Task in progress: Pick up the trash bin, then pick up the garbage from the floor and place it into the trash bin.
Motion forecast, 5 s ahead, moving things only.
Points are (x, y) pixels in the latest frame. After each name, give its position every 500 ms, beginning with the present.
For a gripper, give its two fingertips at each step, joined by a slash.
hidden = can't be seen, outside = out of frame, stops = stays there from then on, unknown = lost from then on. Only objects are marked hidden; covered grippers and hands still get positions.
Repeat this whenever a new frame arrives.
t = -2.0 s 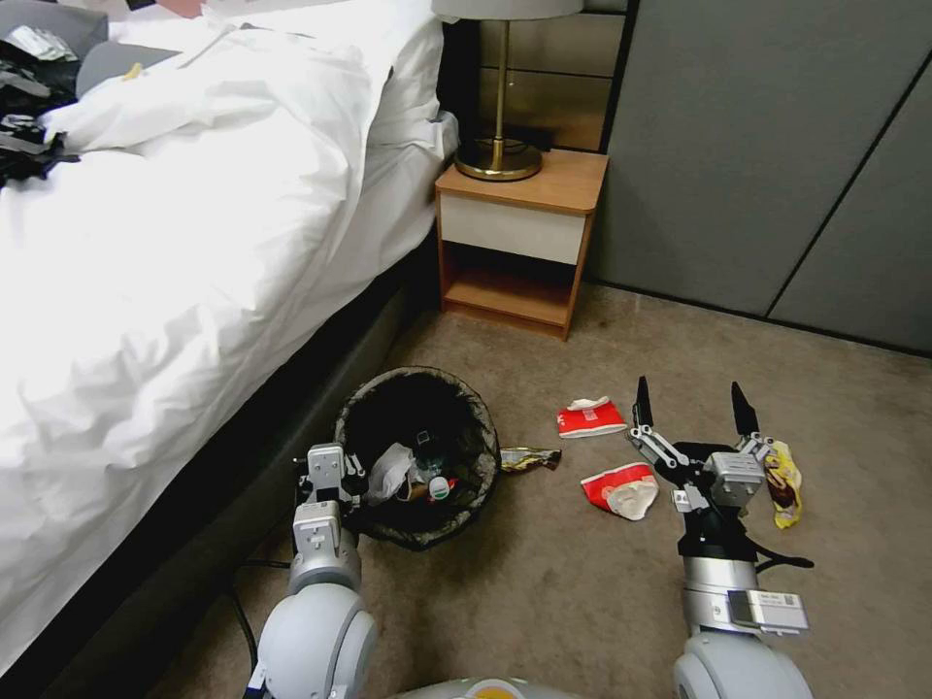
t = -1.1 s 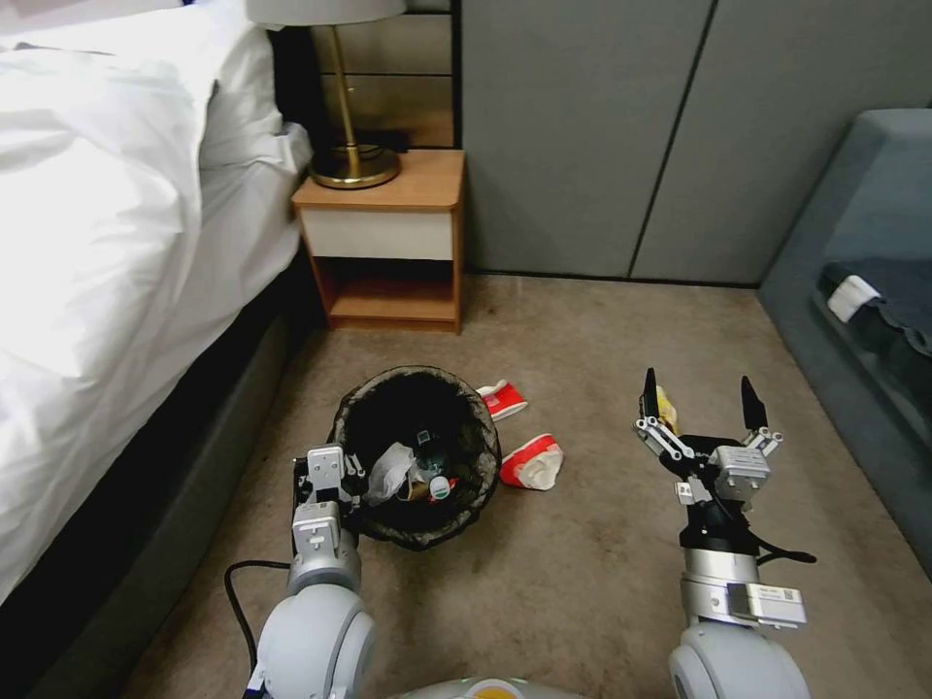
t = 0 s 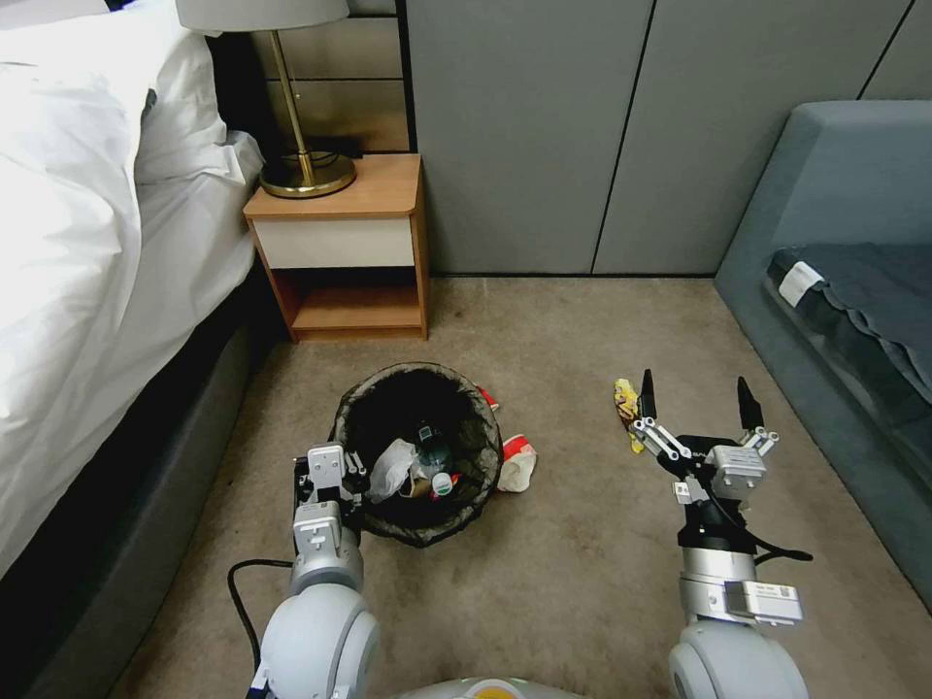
yellow snack wrapper: (631, 415) (642, 451) (645, 462) (645, 462) (645, 462) hidden hidden hidden (645, 462) (650, 465) (656, 466)
crushed red and white paper cup: (505, 465) (508, 508) (508, 520) stops
robot's right gripper: (739, 381)/(649, 374) (738, 380)/(649, 373) (739, 371)/(647, 367) (750, 351)/(663, 347) (720, 353)/(645, 347) (654, 401)/(598, 397) (642, 421)/(592, 418) (661, 438)/(612, 434) (668, 444)/(621, 440) (668, 449)/(641, 446) (656, 453)/(655, 452)

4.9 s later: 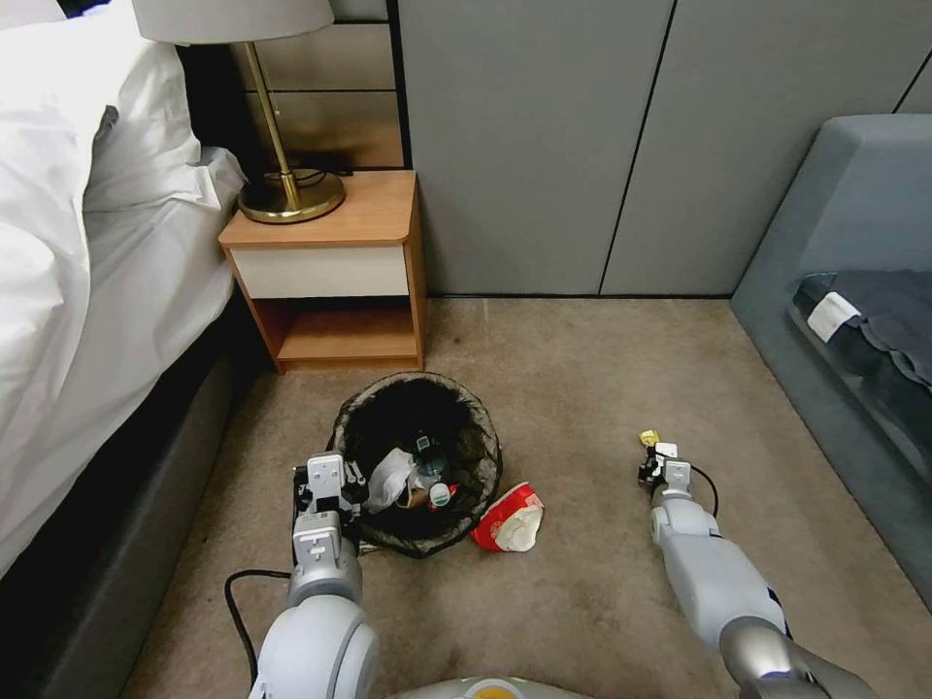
yellow snack wrapper: (655, 467) (660, 462) (620, 357) (470, 374) (454, 405) (438, 435) (436, 442) (432, 444) (429, 437) (423, 435) (418, 433)
robot's right gripper: (658, 453)/(652, 452) (659, 444)/(659, 444) (617, 324)/(616, 324) (486, 354)/(485, 354) (431, 429)/(430, 429) (434, 433)/(433, 433) (443, 433)/(420, 444) (460, 428)/(406, 455) (469, 408)/(407, 438) (640, 335)/(553, 349) (719, 402)/(634, 396)

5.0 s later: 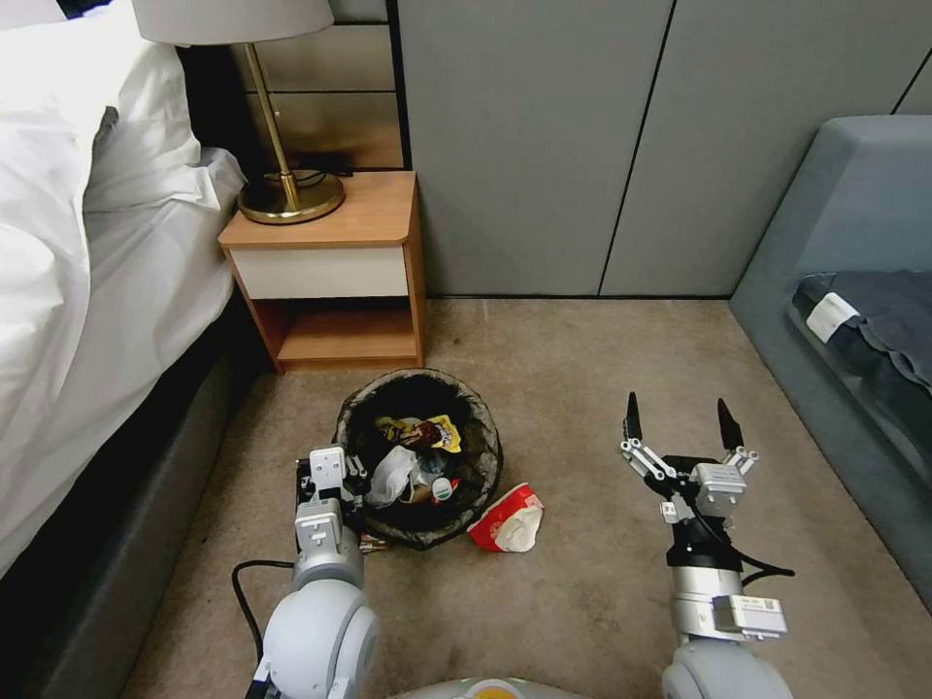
crushed red and white paper cup: (508, 520) (508, 520) (508, 520) (508, 520) (508, 520) (508, 514) (511, 510) (517, 511) (545, 446) (574, 380) (506, 366)
robot's right gripper: (719, 402)/(634, 396) (716, 396)/(632, 390) (659, 372)/(592, 360) (547, 471)/(493, 466) (538, 515)/(488, 513) (534, 504)/(486, 501) (537, 506)/(507, 504) (527, 500)/(524, 499) (530, 497)/(529, 497) (582, 401)/(582, 401) (541, 283)/(540, 283)

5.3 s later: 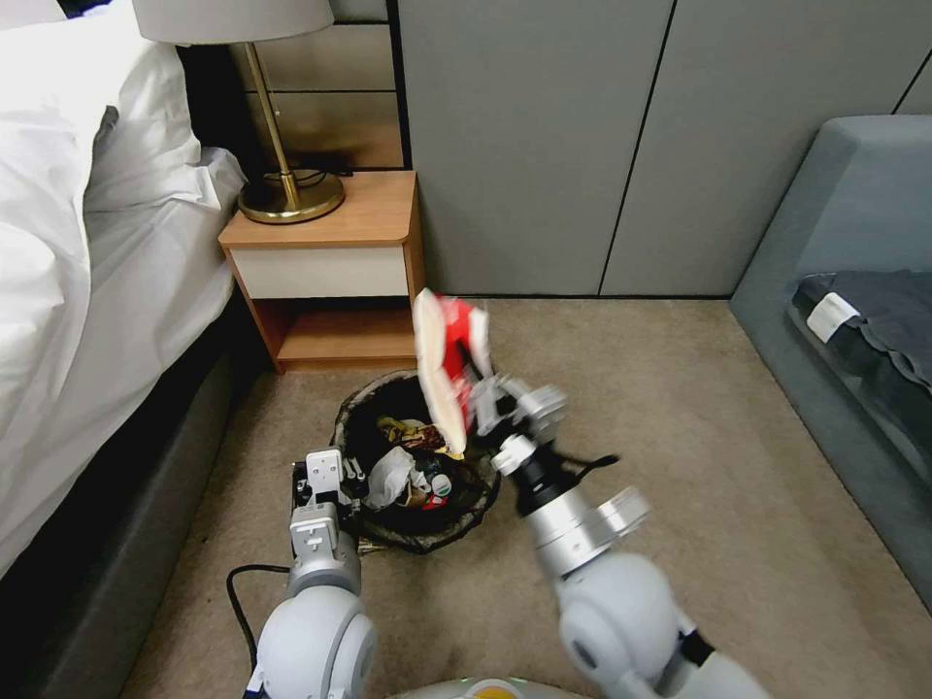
crushed red and white paper cup: (450, 366) (417, 414) (415, 438) (418, 451) (421, 457) (412, 462) (408, 459) stops
crushed red and white paper cup: hidden hidden hidden hidden hidden hidden (467, 447) (467, 447) (475, 449) (495, 450) (504, 451)
robot's right gripper: (459, 348)/(459, 348) (429, 393)/(429, 393) (430, 416)/(429, 416) (442, 428)/(409, 441) (460, 428)/(398, 453) (523, 329)/(446, 357) (686, 308)/(591, 321) (679, 348)/(593, 355) (668, 356)/(585, 363) (673, 348)/(590, 355) (669, 346)/(586, 353)

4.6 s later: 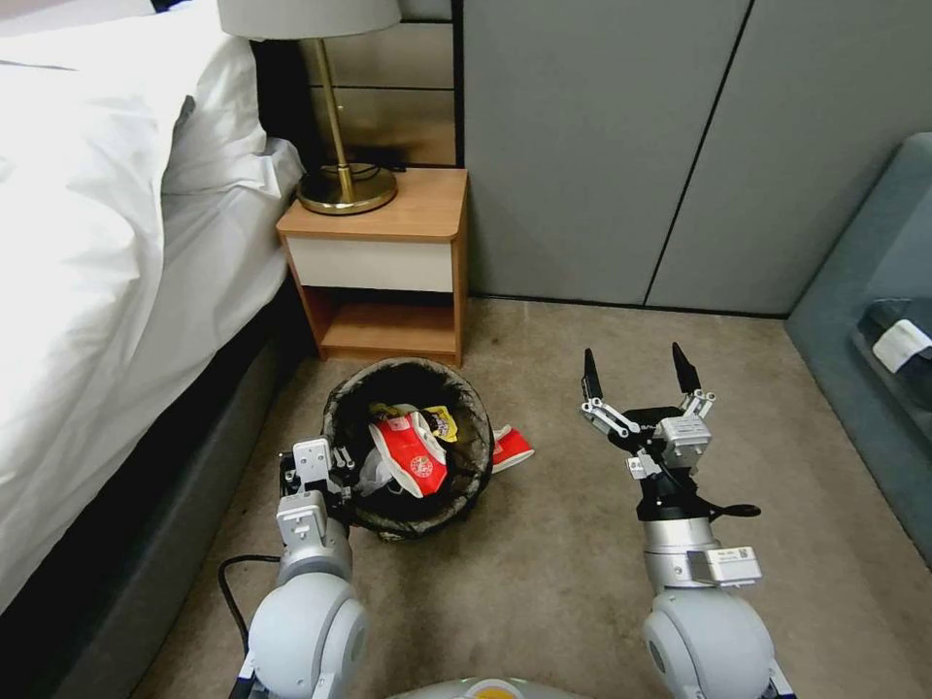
black-lined trash bin: (406, 449) (408, 449) (397, 445) (386, 441) (387, 442) (391, 446) (393, 448) stops
yellow snack wrapper: (414, 422) (415, 422) (403, 417) (392, 414) (394, 414) (397, 419) (398, 422) stops
crushed red and white paper cup: (409, 453) (411, 453) (398, 449) (388, 446) (392, 447) (395, 452) (397, 455) (401, 460) stops
crushed red and white paper cup: (499, 450) (505, 451) (503, 452) (501, 453) (499, 453) (499, 453) (499, 453) (499, 453) (499, 453) (503, 456) (508, 427)
robot's left gripper: (327, 428)/(328, 428) (329, 427)/(329, 427) (315, 424)/(315, 424) (302, 422)/(302, 422) (305, 422)/(306, 422) (311, 428)/(311, 428) (312, 429)/(312, 429) stops
robot's right gripper: (673, 347)/(590, 354) (669, 345)/(586, 352) (619, 333)/(553, 330) (522, 399)/(470, 396) (525, 453)/(478, 453) (536, 447)/(491, 445) (518, 440)/(474, 438) (530, 439)/(487, 434) (523, 432)/(482, 422) (525, 445)/(503, 439) (518, 441)/(518, 441)

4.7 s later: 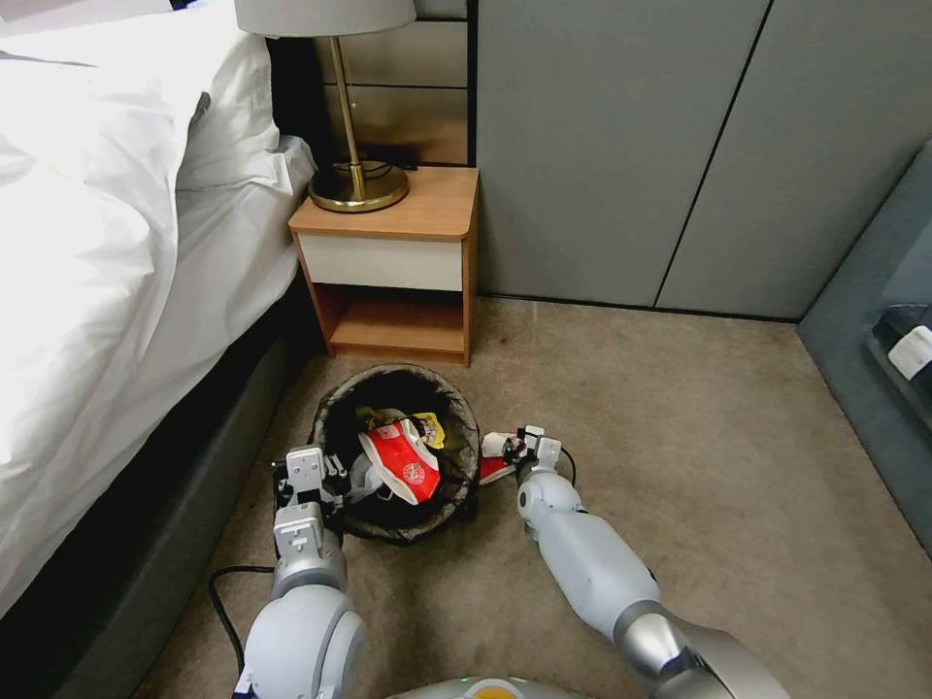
crushed red and white paper cup: (505, 457) (509, 406) (513, 355) (463, 331) (416, 389) (406, 435) (402, 446) (399, 457) (399, 465) (398, 453) (404, 452)
robot's right gripper: (522, 443)/(509, 440) (520, 440)/(520, 440) (528, 388)/(528, 388) (469, 293)/(469, 293) (406, 386)/(406, 386) (424, 420)/(424, 420) (427, 424)/(413, 431) (438, 430)/(387, 459) (462, 435)/(399, 457) (454, 448)/(392, 450) (462, 441)/(403, 432)

